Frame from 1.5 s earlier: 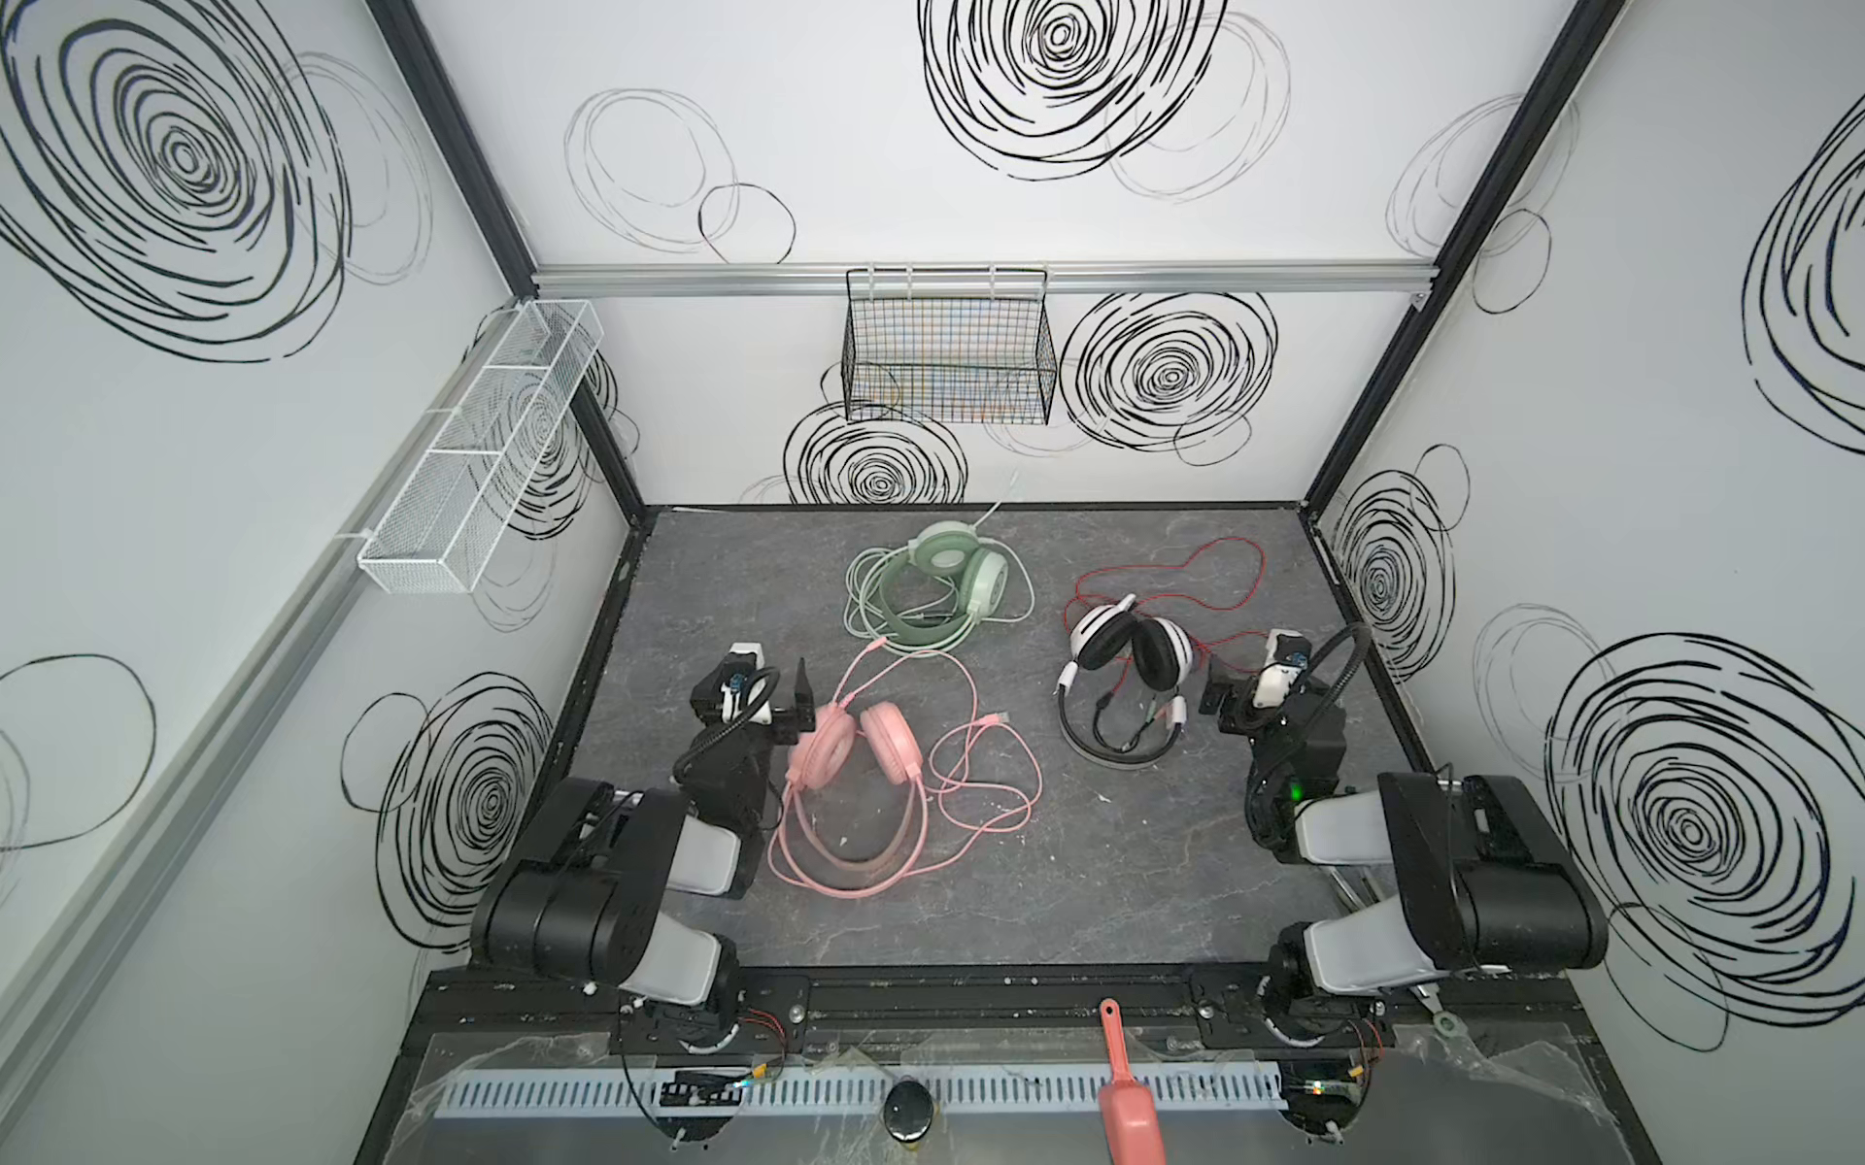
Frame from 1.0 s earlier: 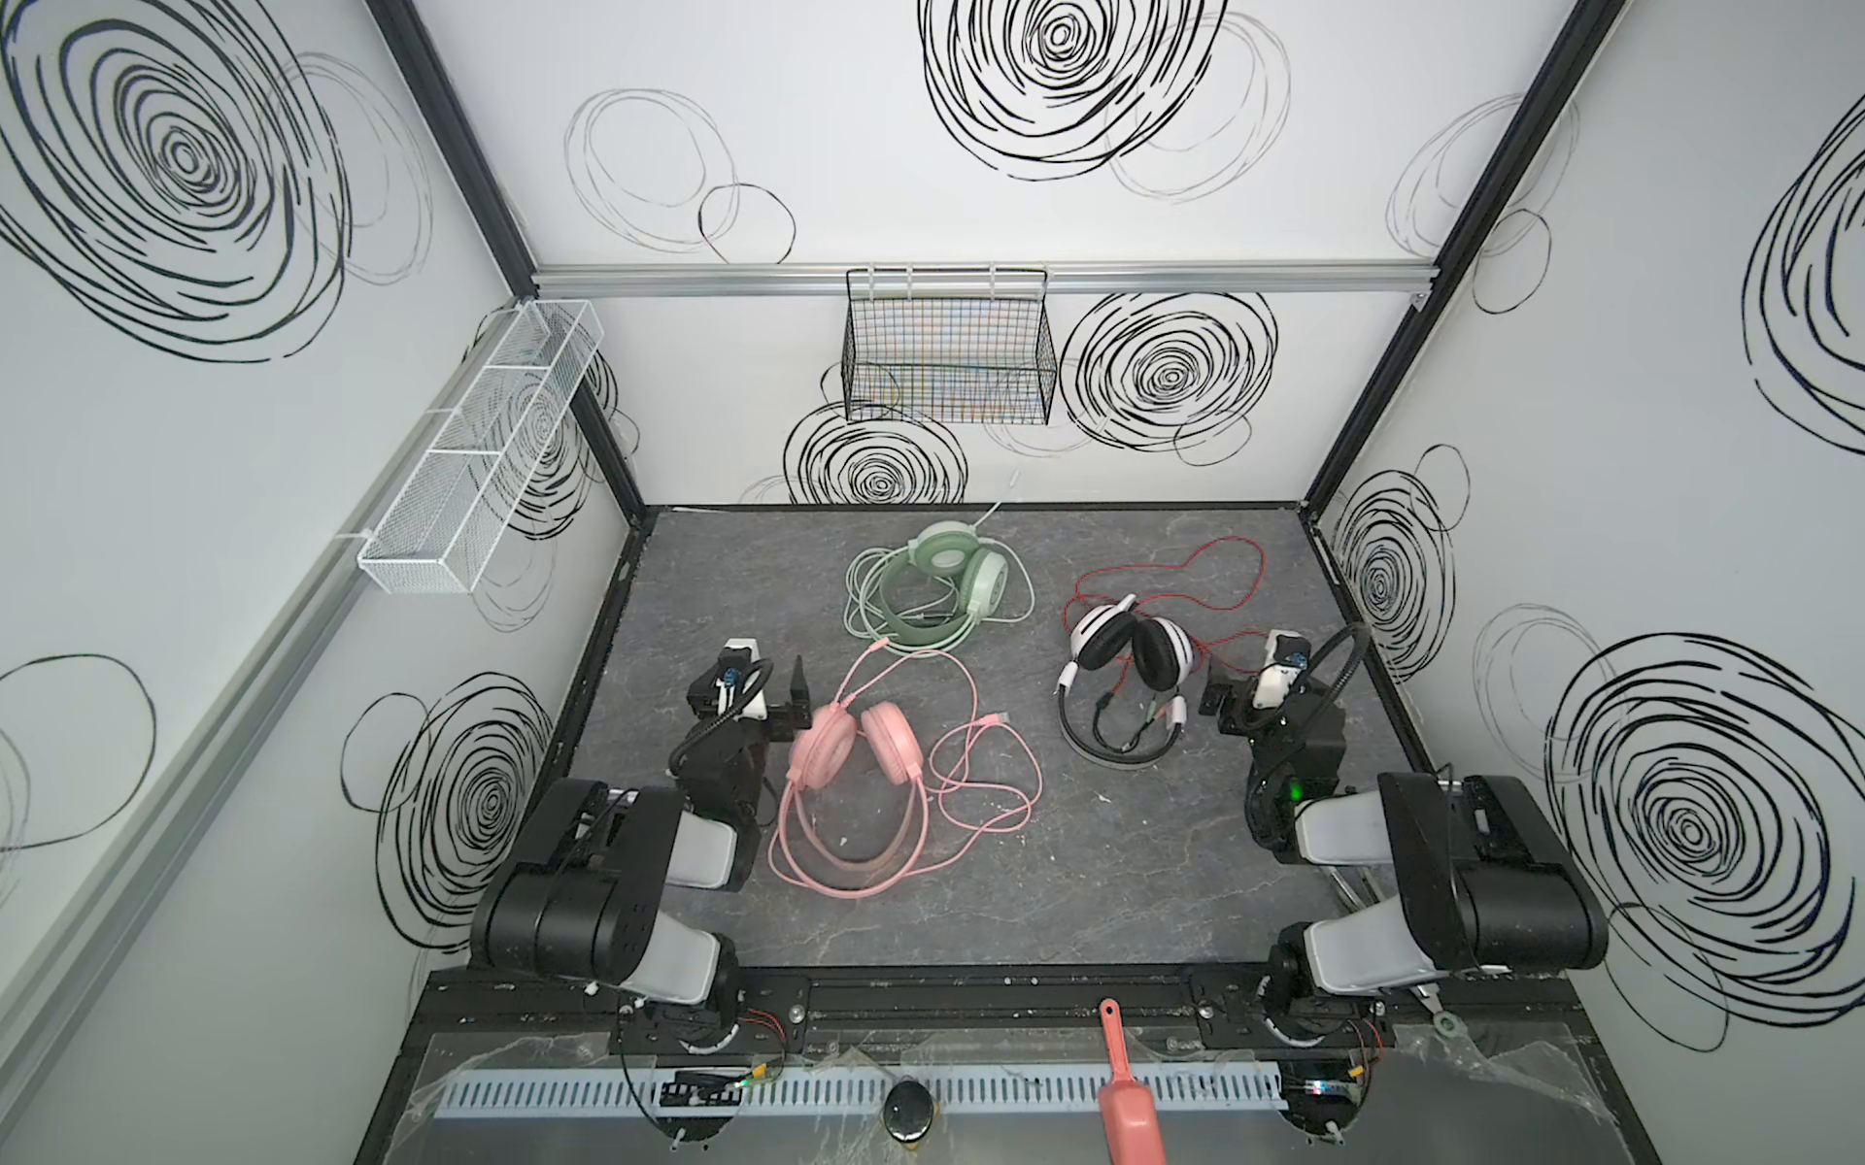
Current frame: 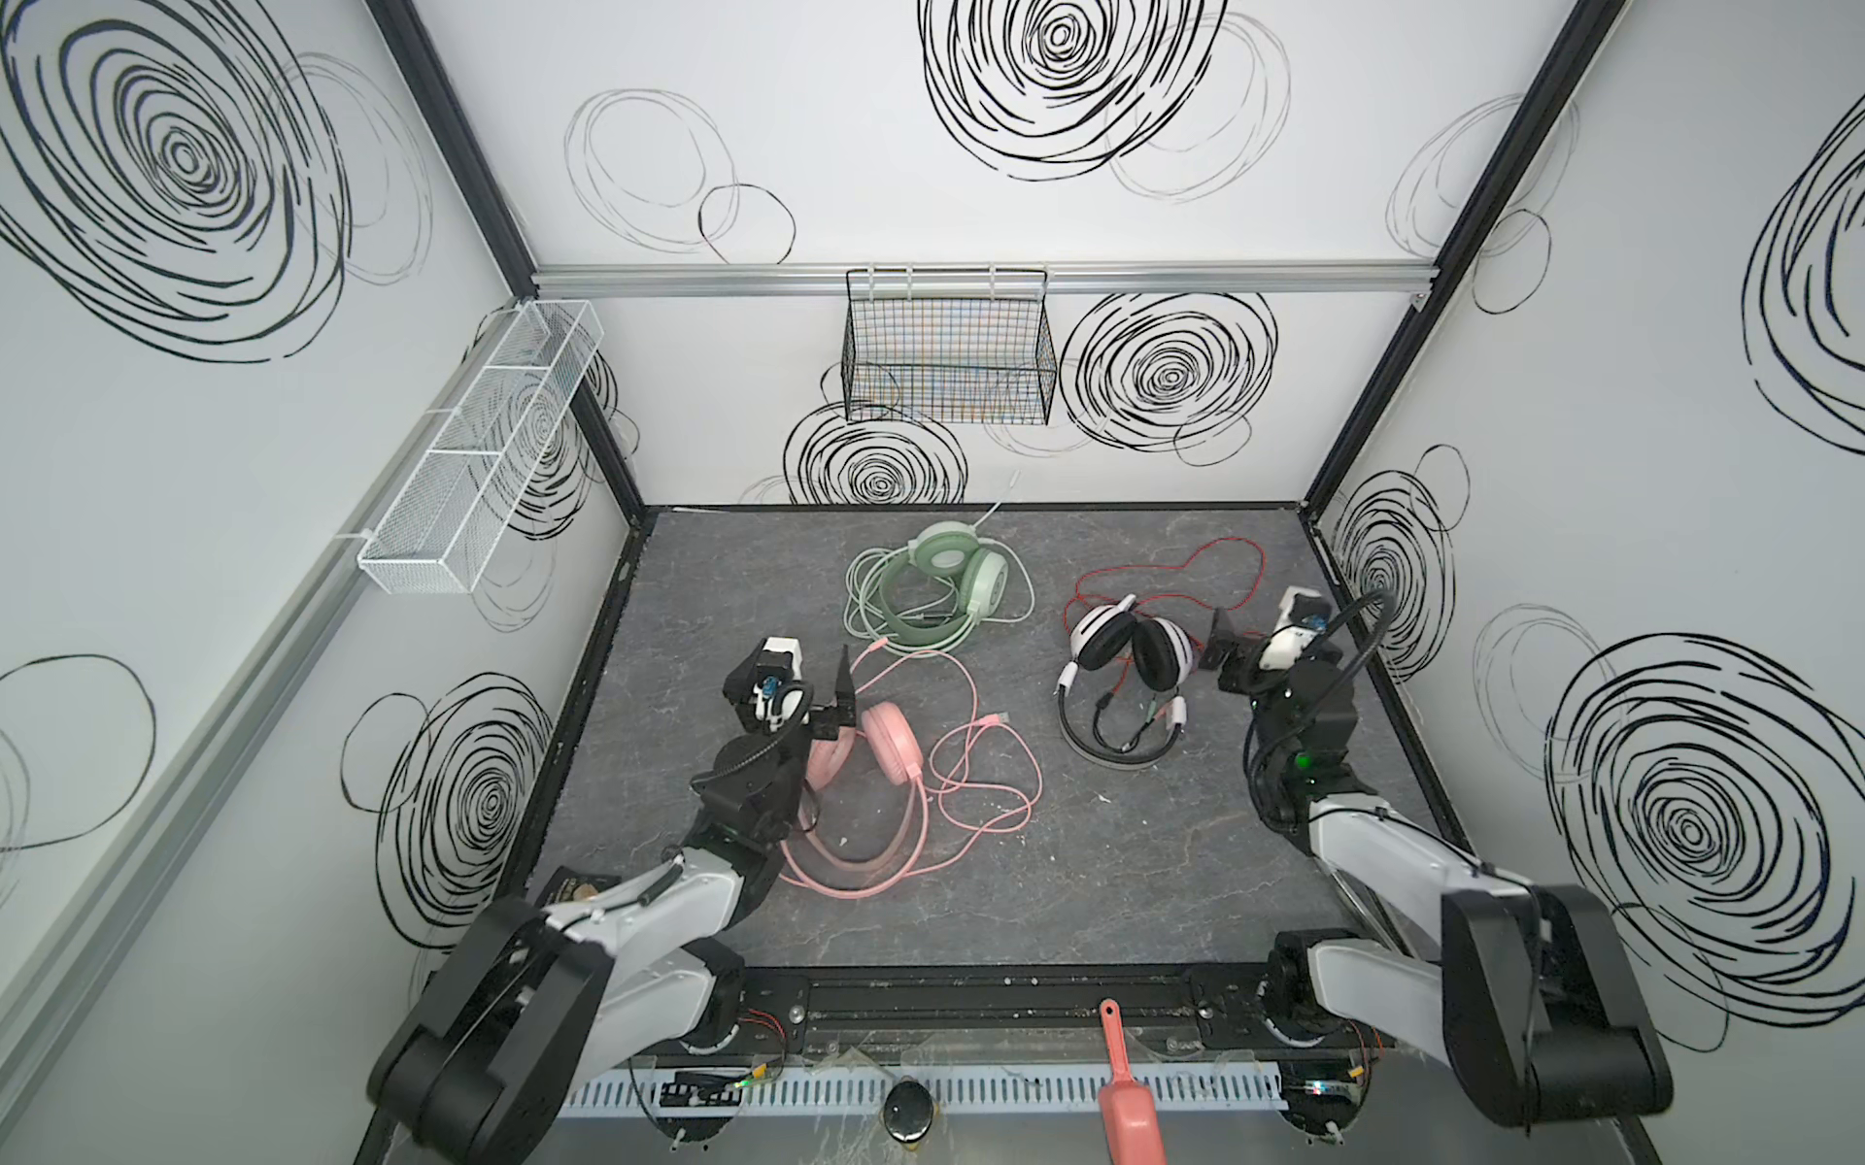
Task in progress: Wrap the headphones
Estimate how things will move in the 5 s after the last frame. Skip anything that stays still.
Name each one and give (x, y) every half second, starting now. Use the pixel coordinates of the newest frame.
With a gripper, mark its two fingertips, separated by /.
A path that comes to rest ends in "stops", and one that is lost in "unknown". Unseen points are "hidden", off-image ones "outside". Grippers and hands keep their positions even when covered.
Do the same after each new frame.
pink wired headphones: (854, 786) (854, 786) (854, 786) (857, 786) (871, 781) (1029, 702) (1074, 661) (1069, 661) stops
robot's left gripper: (760, 641)/(837, 645) (860, 617)/(931, 626) (747, 667)/(814, 666) (738, 684)/(809, 693) (745, 687)/(817, 695) (840, 647)/(918, 664) (938, 659)/(1018, 671) (975, 710)/(1050, 711) (969, 730)/(1045, 728) (955, 720)/(1027, 710) (962, 728)/(1030, 716)
robot's right gripper: (1222, 606)/(1299, 617) (1117, 646)/(1181, 647) (903, 709)/(959, 663) (868, 749)/(915, 709) (896, 723)/(917, 710) (1076, 669)/(1097, 671) (1138, 634)/(1159, 641) (1122, 640)/(1144, 646) stops

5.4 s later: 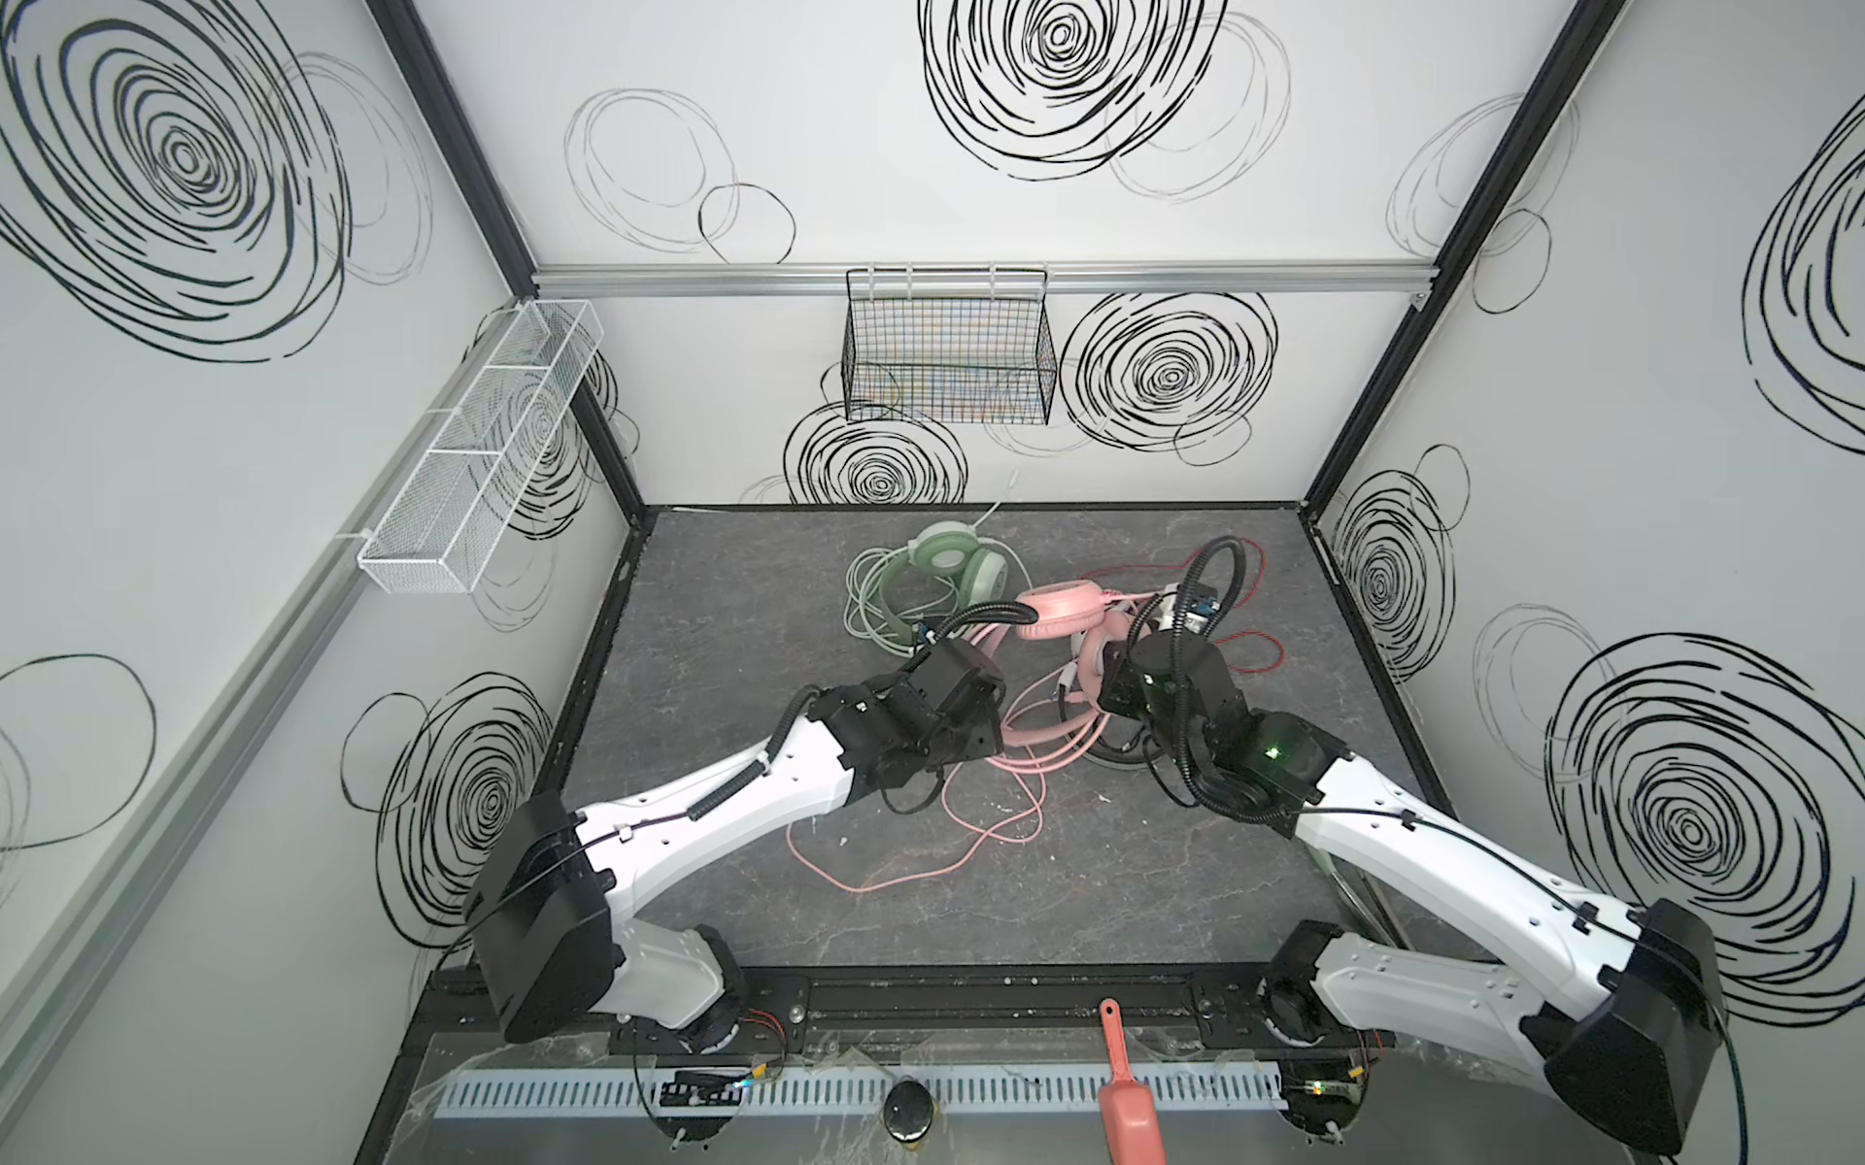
pink wired headphones: (1049, 667) (1020, 663) (943, 660) (895, 661) (853, 630) (844, 616) (856, 614) (869, 612) (852, 600) (853, 608) (871, 632)
robot's left gripper: (962, 723)/(1003, 713) (966, 704)/(968, 704) (844, 713)/(847, 712) (800, 723)/(803, 722) (760, 738)/(763, 736) (783, 684)/(785, 683) (791, 686)/(792, 685) (799, 685)/(801, 685) (760, 669)/(762, 669) (799, 692)/(803, 691) (774, 690)/(778, 689)
robot's right gripper: (1107, 645)/(1129, 651) (1084, 643)/(1125, 652) (1044, 707)/(1083, 675) (1064, 754)/(1099, 724) (1029, 796)/(1058, 775) (967, 781)/(997, 742) (953, 799)/(986, 734) (943, 779)/(964, 740) (953, 796)/(953, 795) (990, 806)/(990, 806) (923, 970)/(923, 970)

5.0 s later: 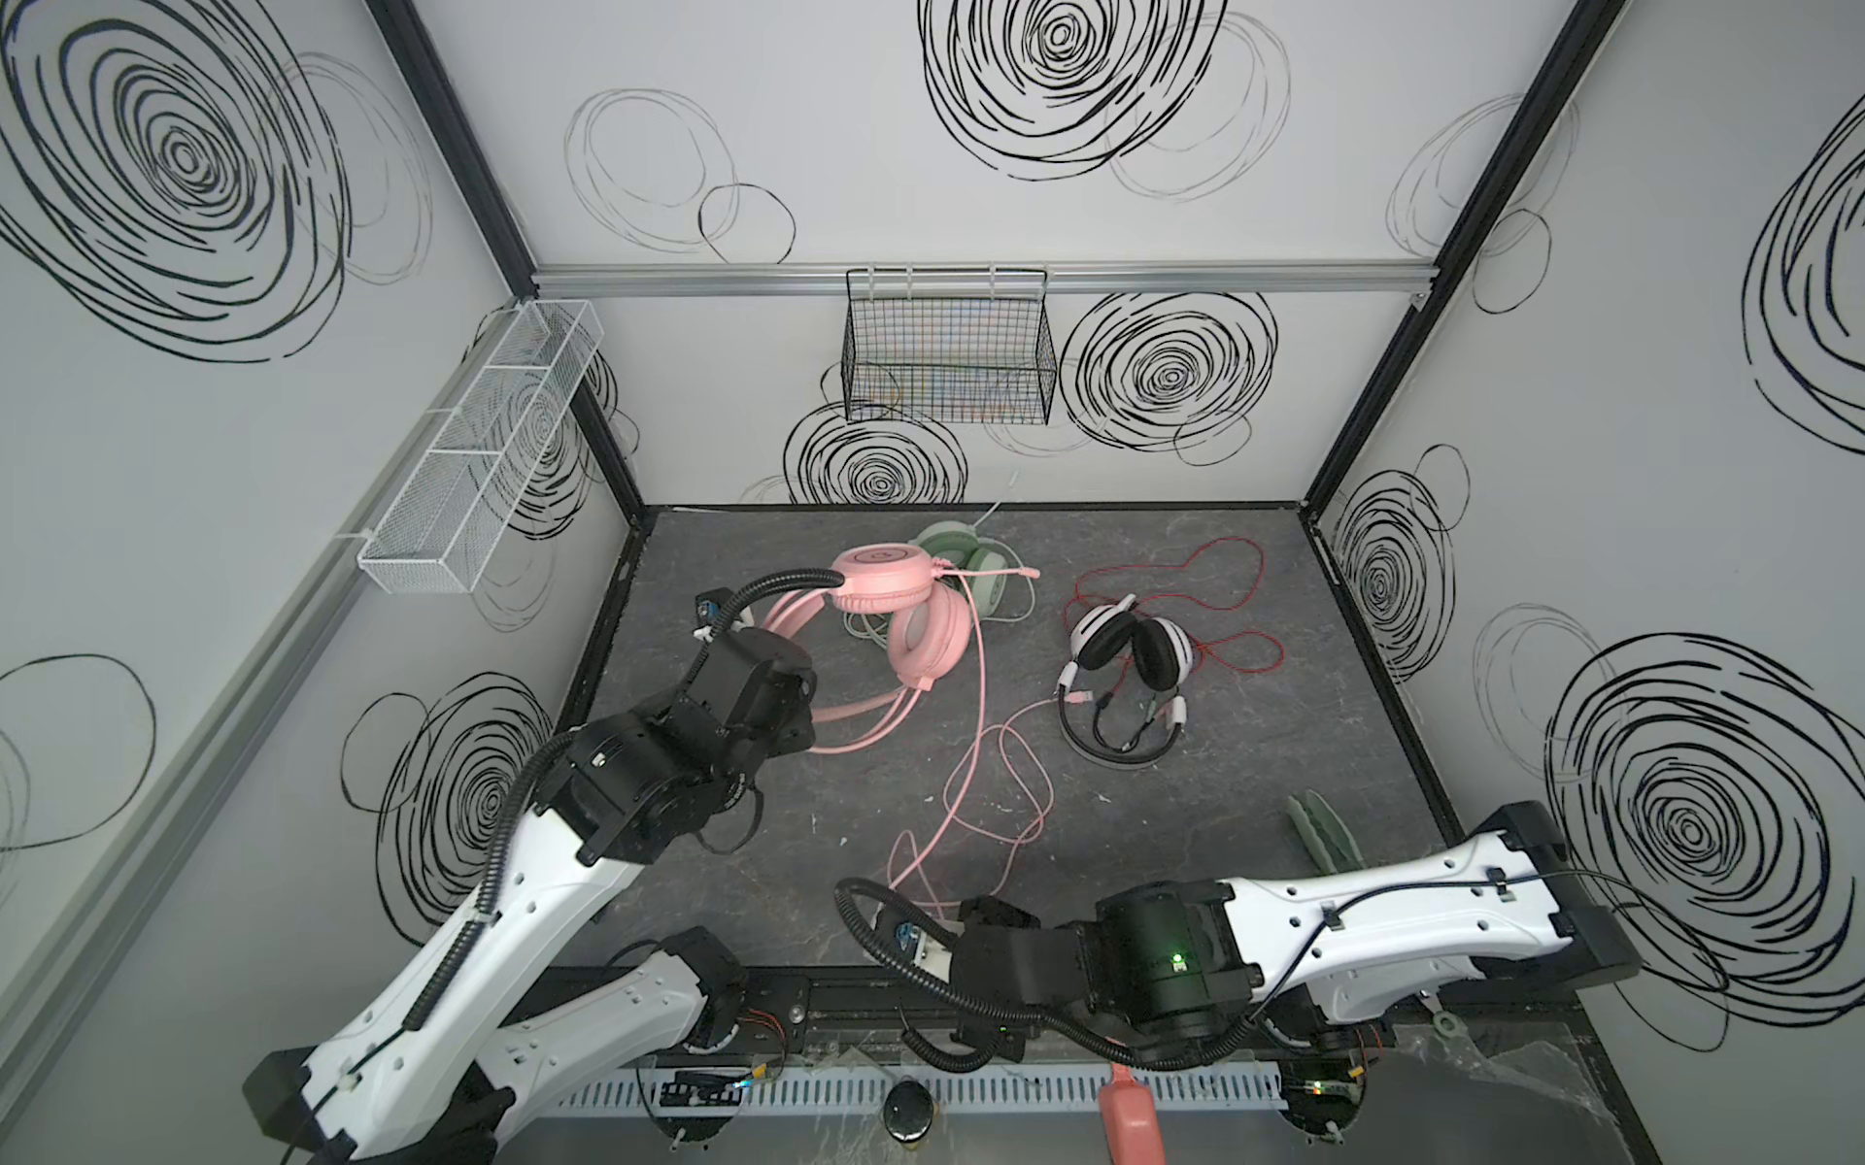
pink wired headphones: (871, 632) (824, 617) (792, 609) (710, 560) (663, 529) (695, 534) (698, 507) (694, 478) (673, 425) (648, 369) (650, 358)
robot's left gripper: (775, 690)/(778, 689) (687, 673)/(690, 671) (683, 660)/(687, 659) (568, 650)/(572, 648) (568, 632)/(572, 630) (606, 622)/(610, 620) (609, 603)/(613, 601) (604, 585)/(607, 582) (597, 539)/(601, 537) (552, 487)/(555, 485) (564, 481)/(567, 478)
robot's right gripper: (923, 970)/(923, 970) (1012, 855)/(1013, 855) (985, 795)/(985, 795) (1100, 695)/(1100, 695) (1094, 671)/(1122, 657) (1018, 722)/(1061, 685) (851, 795)/(893, 755) (804, 760)/(851, 703) (766, 670)/(819, 625) (785, 637)/(818, 614) (852, 689)/(853, 688)

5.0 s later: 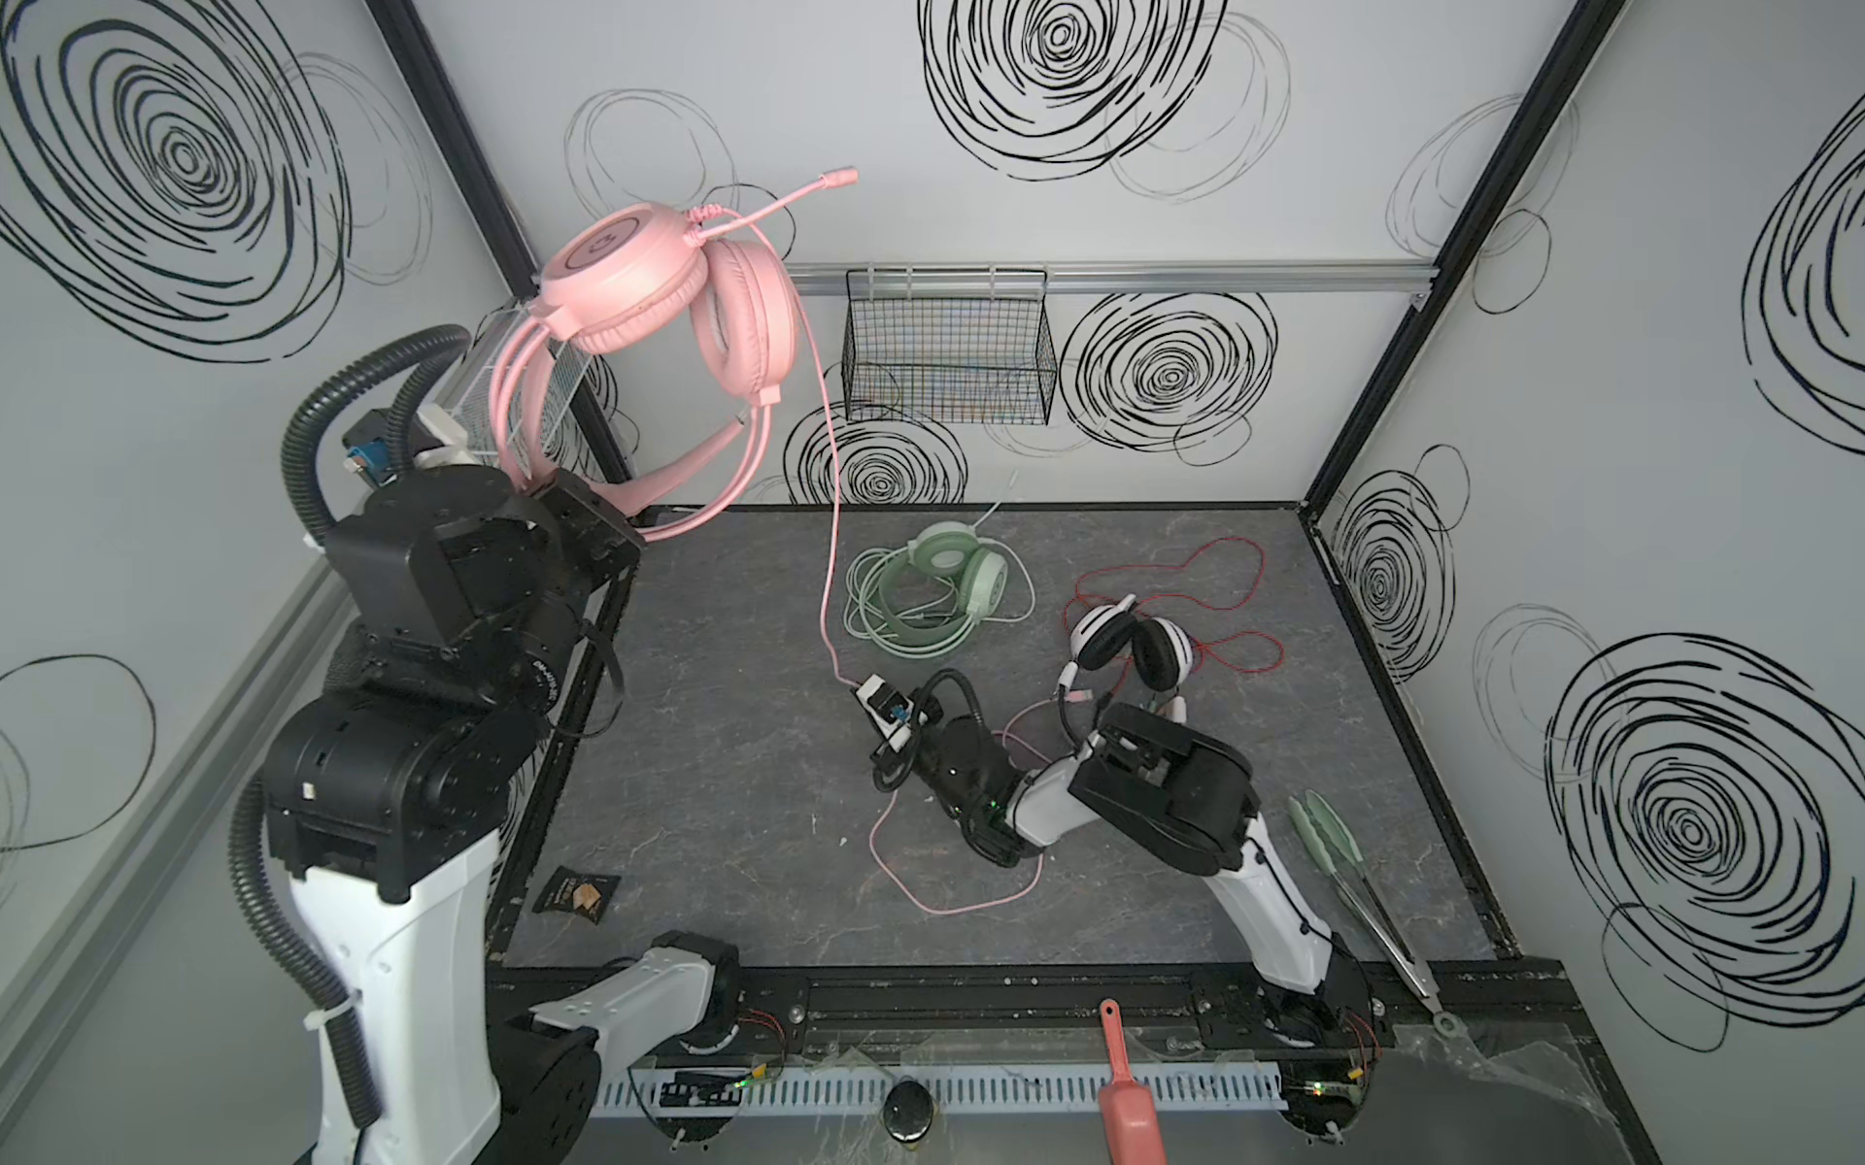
pink wired headphones: (650, 358) (724, 438) (798, 518) (866, 592) (912, 640) (968, 706) (1004, 744) (1026, 768) (1050, 798) (1083, 854) (1102, 877)
robot's left gripper: (564, 481)/(567, 478) (662, 556)/(666, 554) (738, 609)/(741, 608) (753, 622)/(757, 622) (815, 652)/(818, 652) (892, 705)/(895, 706) (903, 721)/(906, 722) (916, 737)/(919, 738) (947, 768)/(950, 770) (988, 803)/(990, 805) (1009, 827)/(1011, 829)
robot's right gripper: (852, 688)/(853, 688) (873, 760)/(874, 759) (1008, 731)/(1009, 730) (1002, 692)/(1003, 691) (981, 612)/(981, 611) (1026, 572)/(1027, 571) (1105, 566)/(1106, 565) (1164, 578)/(1165, 578) (1159, 597)/(1160, 596) (1113, 565)/(1113, 564) (1084, 526)/(1084, 526)

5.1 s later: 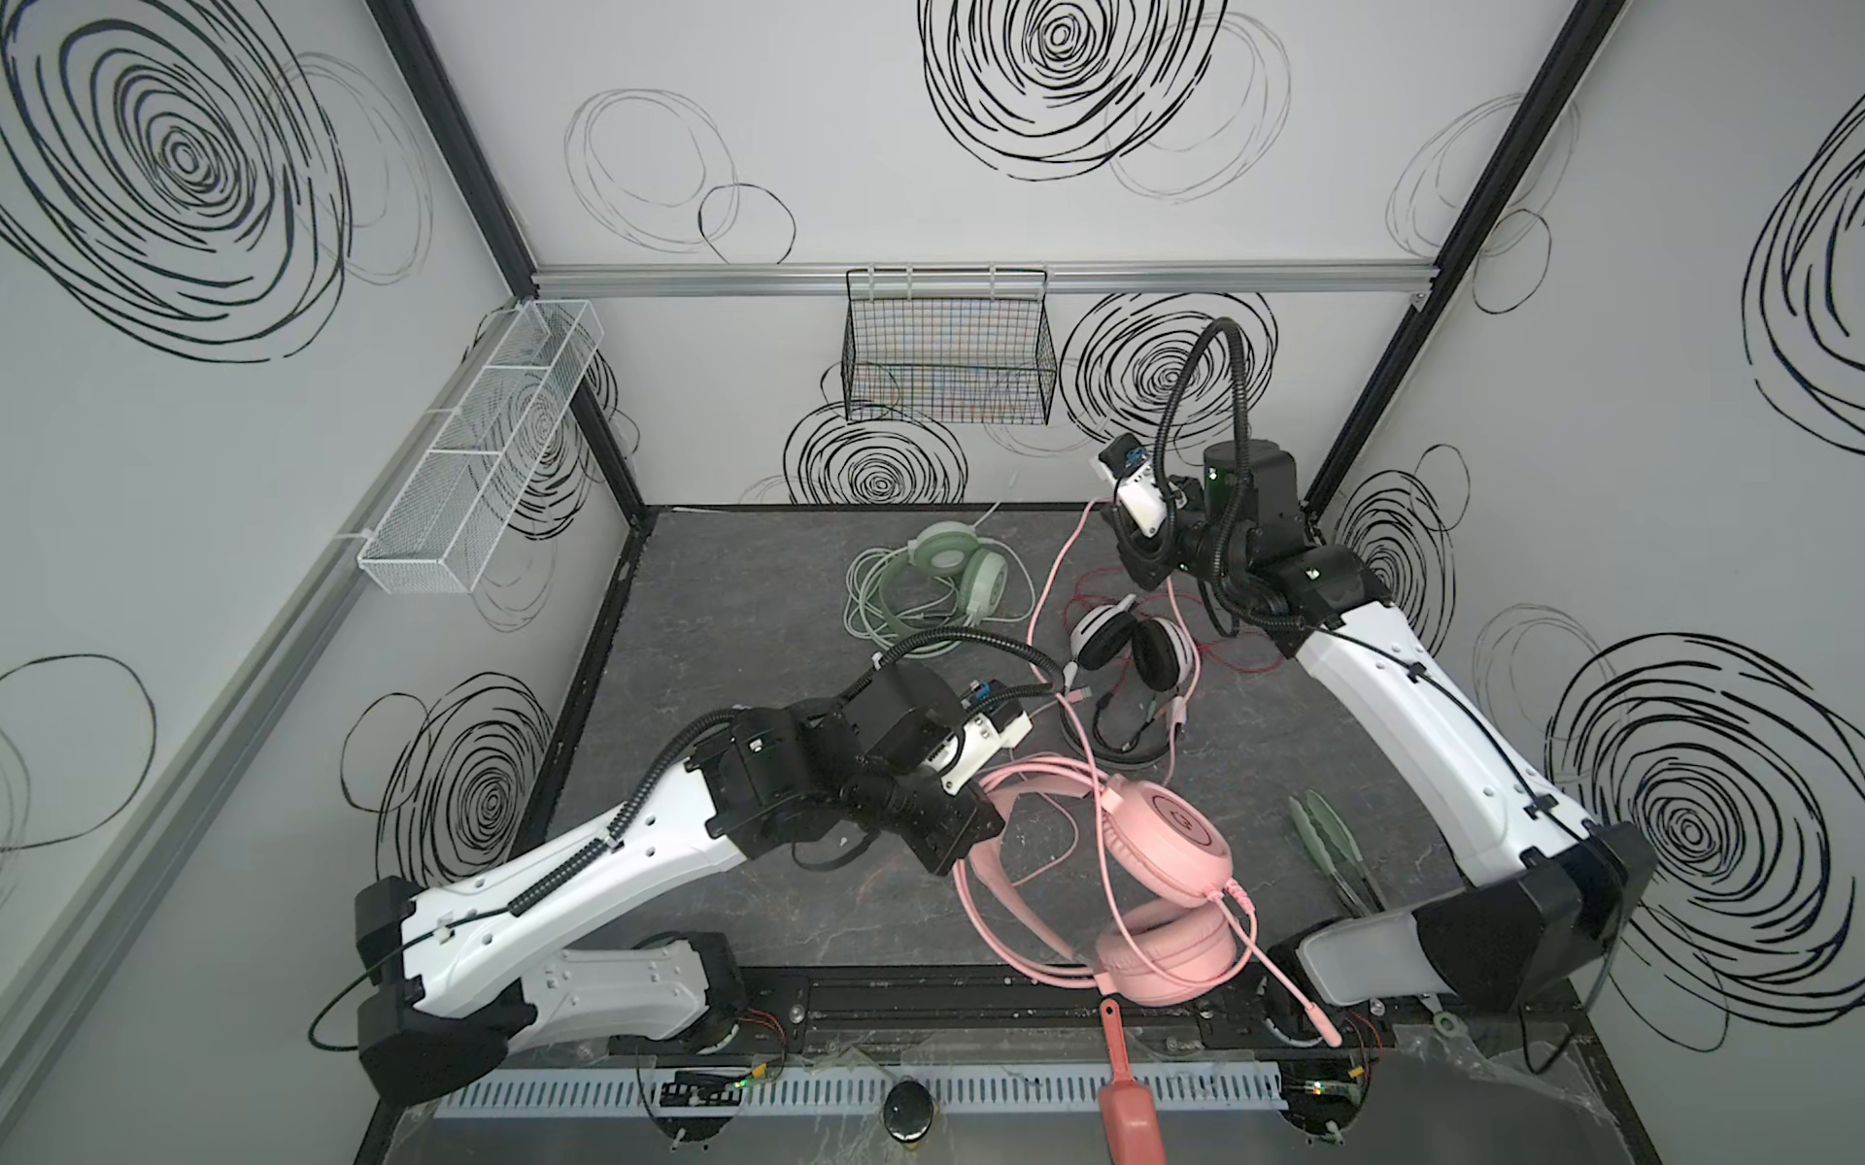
pink wired headphones: (1104, 880) (1116, 900) (1122, 906) (1099, 784) (1017, 593) (967, 550) (934, 558) (951, 584) (944, 591) (937, 591) (945, 631)
robot's left gripper: (1011, 827)/(1013, 829) (1018, 836)/(1020, 839) (1023, 854)/(1026, 856) (997, 757)/(999, 759) (904, 610)/(906, 611) (864, 580)/(867, 580) (829, 597)/(832, 596) (836, 609)/(839, 608) (815, 610)/(819, 610) (796, 601)/(800, 601) (823, 644)/(827, 644)
robot's right gripper: (1099, 511)/(1099, 510) (1070, 520)/(1070, 520) (1029, 490)/(1029, 490) (1038, 584)/(1038, 583) (1012, 653)/(1012, 652) (1020, 711)/(1020, 710) (1024, 797)/(1025, 796) (1015, 775)/(1016, 774) (1031, 712)/(1032, 711) (988, 783)/(989, 782) (1059, 633)/(1073, 625)

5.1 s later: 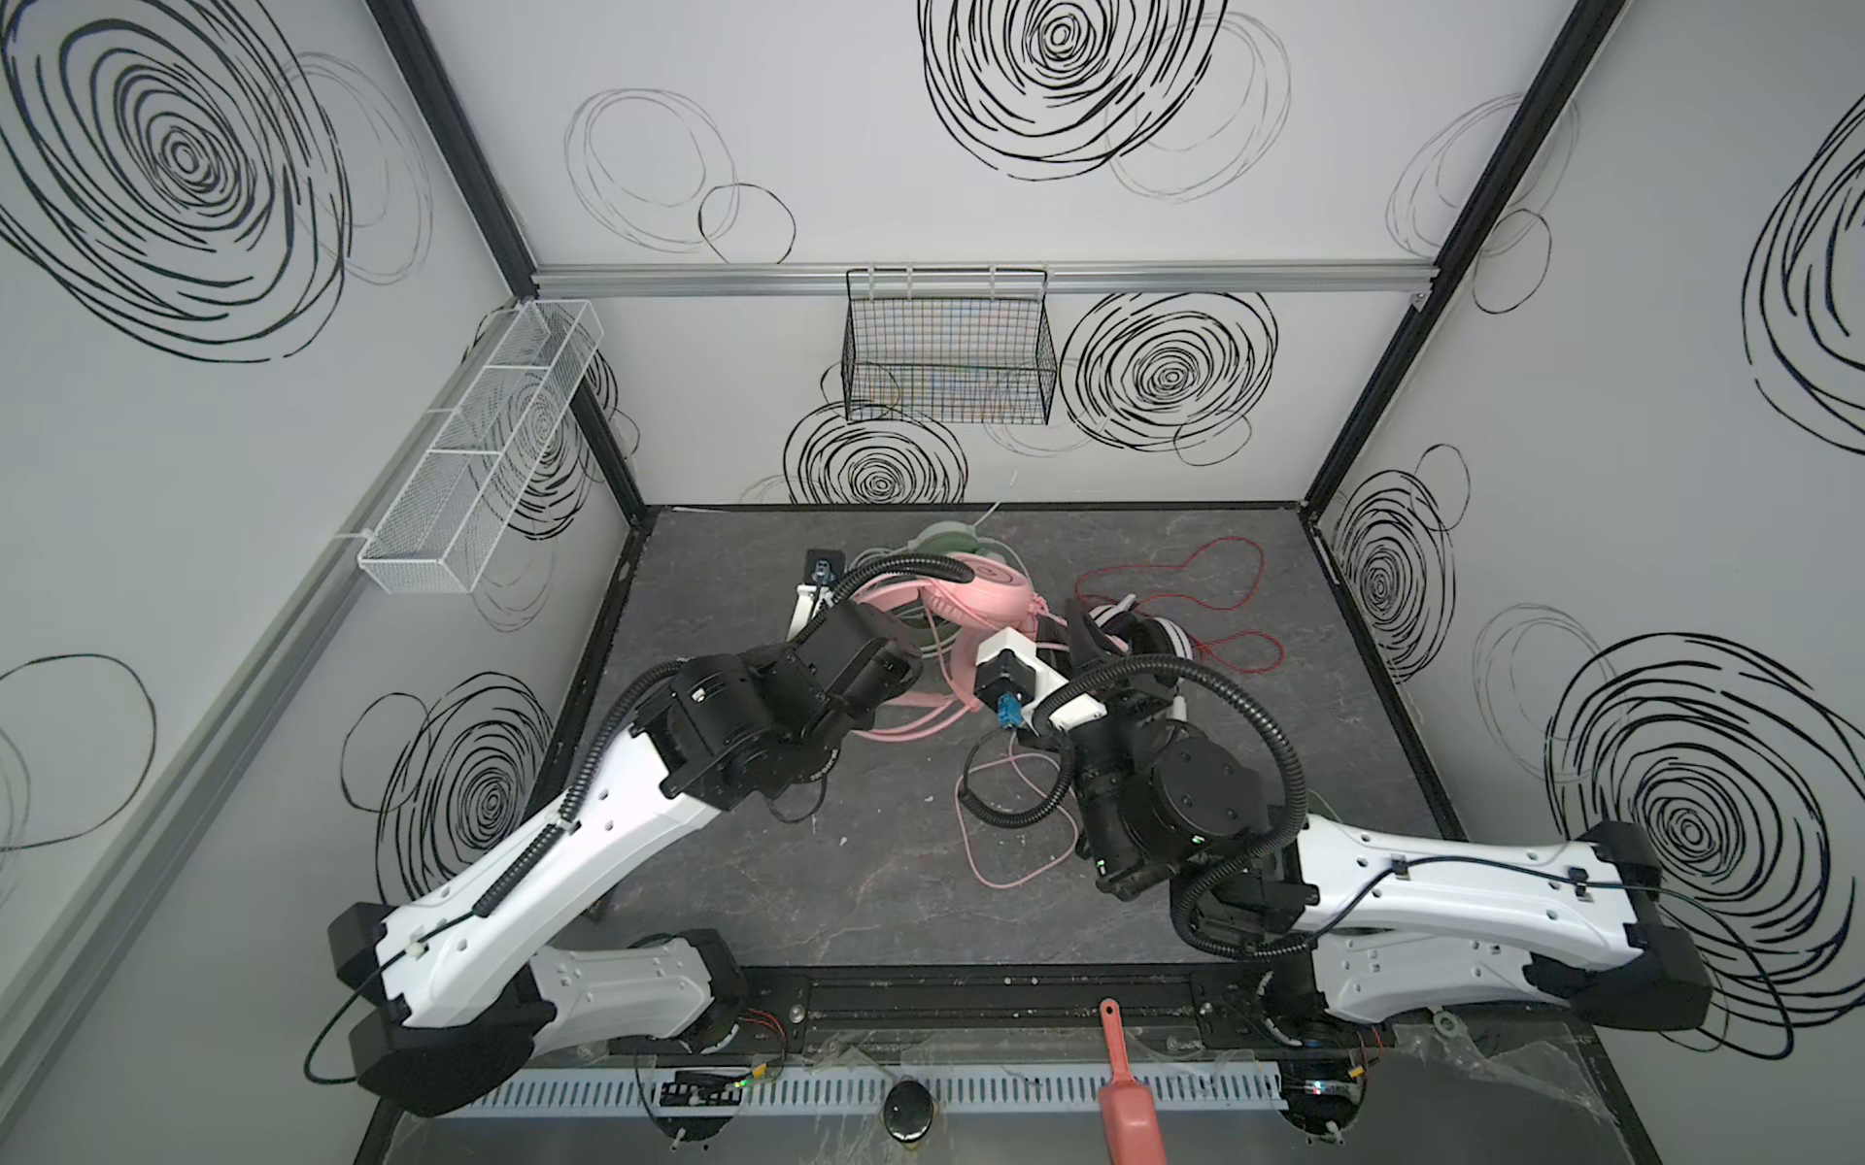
pink wired headphones: (947, 641) (963, 691) (977, 737) (980, 750) (969, 749) (997, 795) (1066, 879) (1047, 828) (1023, 735) (1063, 771) (1084, 778)
robot's left gripper: (828, 654)/(832, 654) (849, 703)/(853, 703) (874, 735)/(877, 735) (876, 744)/(879, 744) (836, 716)/(840, 716) (899, 769)/(902, 771) (963, 826)/(965, 828) (930, 786)/(933, 788) (899, 726)/(902, 727) (954, 756)/(957, 757) (987, 781)/(990, 782)
robot's right gripper: (1045, 618)/(1069, 603) (1071, 510)/(1116, 482) (1167, 447)/(1225, 419) (1213, 405)/(1224, 400) (1251, 409)/(1252, 409) (1086, 474)/(1087, 473) (1097, 394)/(1098, 393) (1049, 556)/(1050, 555) (1002, 649)/(1003, 648) (960, 663)/(960, 663) (949, 592)/(949, 591)

